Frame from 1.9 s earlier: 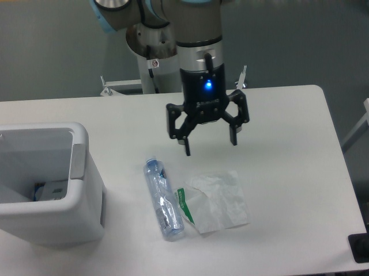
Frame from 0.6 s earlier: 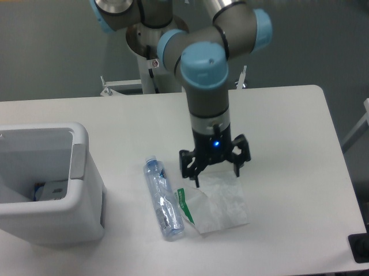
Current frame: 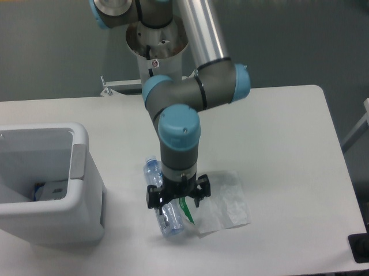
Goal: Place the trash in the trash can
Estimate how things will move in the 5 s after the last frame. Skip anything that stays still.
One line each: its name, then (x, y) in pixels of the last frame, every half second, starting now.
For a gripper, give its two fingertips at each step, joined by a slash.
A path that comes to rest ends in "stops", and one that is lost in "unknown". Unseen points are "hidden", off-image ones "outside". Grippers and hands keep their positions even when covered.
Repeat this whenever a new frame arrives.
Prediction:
clear plastic bottle: (164, 199) (164, 199) (164, 199) (164, 200) (164, 200) (164, 201) (179, 199) (194, 198) (169, 175) (94, 158) (29, 164)
gripper: (194, 205)/(160, 212) (184, 216)/(151, 223) (184, 219)/(153, 225) (184, 220)/(153, 226) (181, 224)/(157, 229) (179, 225)/(160, 229) (180, 225)/(160, 229) (219, 220)/(190, 227) (206, 187)/(170, 195) (119, 174)/(78, 177) (40, 185)/outside

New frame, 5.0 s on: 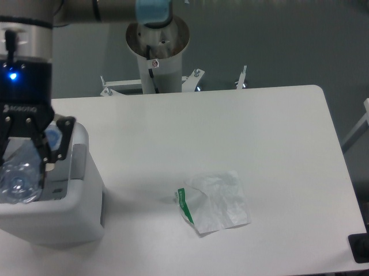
clear plastic bottle: (29, 164) (46, 183) (51, 191) stops
white plastic wrapper with green stripe: (214, 202) (214, 202) (214, 202) (214, 202) (214, 202) (214, 202) (214, 202) (214, 202) (215, 200) (214, 199) (206, 209)
gripper: (40, 185)/outside (25, 200)/outside (52, 182)/outside (196, 166)/(153, 174) (223, 172)/(190, 165) (218, 181)/(191, 170) (203, 193)/(179, 178) (200, 199)/(177, 184) (194, 199)/(181, 193) (186, 197)/(186, 197) (193, 197)/(193, 197)

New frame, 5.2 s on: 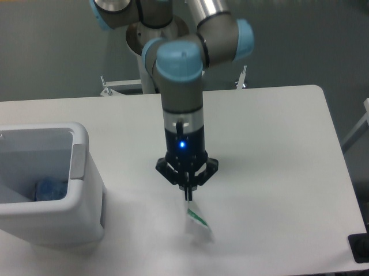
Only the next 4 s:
white plastic wrapper with green stripe: (198, 221) (178, 194) (115, 141) (60, 145) (33, 152) (29, 162) (26, 172) (29, 176) (32, 181)
gripper: (192, 197)/(192, 197) (168, 167)/(168, 167) (104, 93)/(104, 93) (29, 93)/(29, 93) outside (17, 152)/(17, 152) (33, 160)/(26, 159) (67, 158)/(18, 149) (112, 140)/(62, 139)

